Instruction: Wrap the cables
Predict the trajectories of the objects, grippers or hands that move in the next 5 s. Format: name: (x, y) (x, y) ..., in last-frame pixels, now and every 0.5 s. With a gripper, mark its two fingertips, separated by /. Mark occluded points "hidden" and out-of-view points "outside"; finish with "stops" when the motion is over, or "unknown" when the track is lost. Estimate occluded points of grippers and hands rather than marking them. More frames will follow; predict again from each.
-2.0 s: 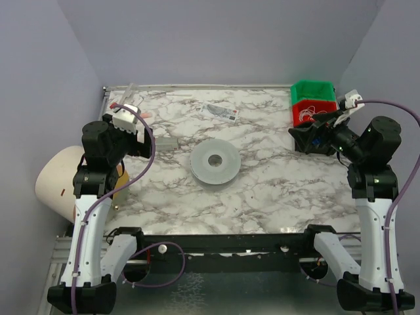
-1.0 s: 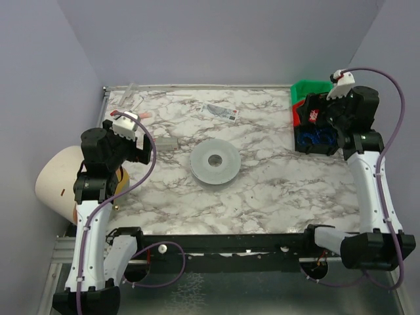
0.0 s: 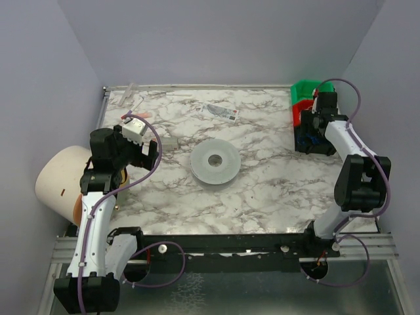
thin blue cable: (316, 138) (316, 138) (316, 138) (316, 138) (316, 138) (316, 137) (316, 135) (318, 118) (313, 74) (287, 93) (265, 109)
robot's left gripper: (137, 142)/(159, 153) (137, 143)/(159, 153) (137, 143)/(159, 153) (137, 143)/(159, 154) (137, 143)/(159, 154) (138, 143)/(159, 154) (138, 143)/(159, 154) (139, 144)/(160, 155) (139, 144)/(160, 155) (145, 98)/(167, 113) (227, 100)/(241, 117)
robot's right gripper: (306, 134)/(324, 134) (300, 135)/(321, 135) (296, 137)/(317, 137) (296, 139)/(315, 138) (299, 139)/(312, 139) (303, 139)/(308, 139) (310, 132)/(310, 132) (320, 95)/(320, 95) (318, 44)/(318, 44) (267, 72)/(267, 72) (258, 92)/(258, 92)

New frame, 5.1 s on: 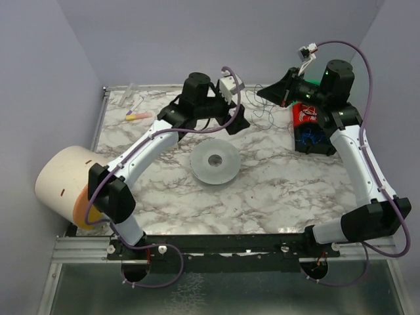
thin blue cable: (266, 110) (273, 114) (275, 114) (276, 112) (276, 113) (274, 110) (279, 113) (278, 113) (270, 108) (248, 93) (241, 88)
robot's left gripper: (237, 106)/(250, 124) (256, 108)/(269, 128) (256, 106)/(265, 117) (262, 110)/(262, 110) (247, 111)/(257, 121) (239, 106)/(245, 111) (243, 107)/(257, 123) (253, 112)/(265, 126) (249, 102)/(249, 102) (215, 64)/(215, 64) (205, 63)/(205, 63)
robot's right gripper: (258, 92)/(258, 92) (258, 92)/(258, 92) (259, 92)/(259, 92) (263, 90)/(263, 90) (274, 86)/(274, 86) (282, 81)/(282, 81) (282, 83)/(282, 83) (281, 84)/(281, 84) (277, 91)/(284, 88) (270, 133)/(283, 118) (260, 131)/(274, 114)

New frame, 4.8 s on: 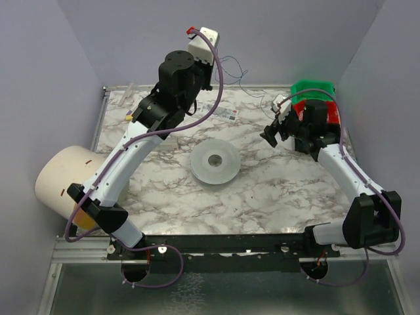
thin blue cable: (241, 83) (243, 96) (252, 105) (256, 111) (257, 114) (257, 117) (257, 119) (264, 136) (267, 134) (267, 135) (264, 135)
robot's left gripper: (208, 63)/(208, 63) (210, 76)/(210, 76) (224, 87)/(224, 87) (232, 94)/(232, 94) (232, 92)/(232, 92) (228, 92)/(228, 92) (220, 85)/(237, 99) (238, 100)/(253, 121) (248, 110)/(261, 129) (246, 107)/(256, 118) (252, 111)/(252, 111)
robot's right gripper: (261, 134)/(275, 117) (257, 122)/(269, 99) (269, 102)/(276, 89) (261, 102)/(266, 95) (257, 109)/(258, 107) (259, 102)/(259, 102) (254, 103)/(254, 103) (253, 102)/(253, 102) (254, 104)/(254, 104) (257, 101)/(257, 101) (261, 99)/(262, 103)

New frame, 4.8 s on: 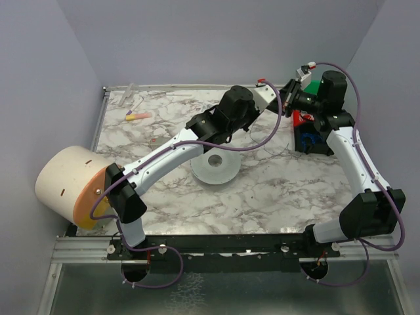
thin blue cable: (266, 136) (261, 133) (256, 130) (252, 126) (251, 120) (255, 119) (239, 121) (227, 120) (224, 122) stops
robot's left gripper: (252, 111)/(252, 111) (242, 107)/(242, 107) (228, 106)/(228, 106) (228, 107)/(228, 107) (224, 108)/(224, 108) (217, 113)/(217, 113) (185, 86)/(185, 86) (168, 93)/(168, 93) (152, 89)/(152, 89) (152, 96)/(152, 96) (153, 95)/(153, 95)
robot's right gripper: (258, 103)/(258, 103) (264, 100)/(270, 100) (249, 127)/(257, 116) (235, 123)/(242, 115) (246, 109)/(246, 109) (256, 101)/(256, 101) (249, 131)/(249, 131) (258, 134)/(272, 111) (298, 138)/(319, 129) (312, 133)/(329, 132) (309, 135)/(320, 135)

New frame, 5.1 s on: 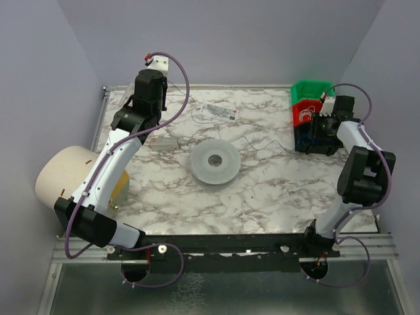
thin blue cable: (224, 124) (224, 124) (208, 130) (196, 134) (196, 134) (195, 134) (195, 134) (205, 132) (225, 132) (241, 140) (251, 145)
robot's left gripper: (153, 95)/(153, 95) (154, 93)/(154, 93) (137, 77)/(137, 77) (139, 85)/(139, 85) (144, 91)/(144, 91) (144, 91)/(144, 91) (143, 91)/(143, 91) (138, 78)/(138, 78) (122, 38)/(122, 38) (127, 45)/(127, 45) (161, 73)/(161, 73)
robot's right gripper: (309, 136)/(317, 136) (302, 120)/(302, 120) (222, 101)/(223, 101) (232, 119)/(248, 107) (232, 127)/(245, 116) (224, 128)/(235, 119) (228, 128)/(230, 127) (254, 106)/(254, 106) (330, 125)/(330, 125) (362, 164)/(362, 164) (346, 155)/(366, 148)

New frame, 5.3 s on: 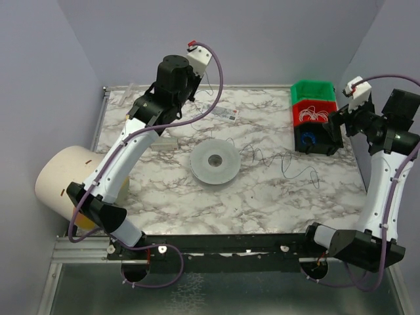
thin blue cable: (257, 147) (262, 144) (262, 144) (262, 144) (262, 144) (262, 144) (262, 144) (262, 144) (262, 144) (262, 143) (263, 140)
robot's left gripper: (190, 79)/(190, 80) (210, 97)/(210, 97) (187, 103)/(194, 107) (223, 100)/(232, 109) (222, 116)/(225, 124) (219, 117)/(221, 124) (219, 120)/(220, 122) (220, 120)/(221, 123) (222, 121)/(222, 121) (223, 114)/(223, 114) (224, 75)/(224, 75)
robot's right gripper: (324, 124)/(345, 111) (275, 131)/(285, 110) (248, 120)/(261, 108) (258, 115)/(274, 106) (263, 114)/(279, 105) (262, 115)/(278, 106) (261, 118)/(277, 110) (261, 120)/(277, 111) (261, 121)/(276, 112) (261, 121)/(276, 113) (255, 120)/(268, 107)

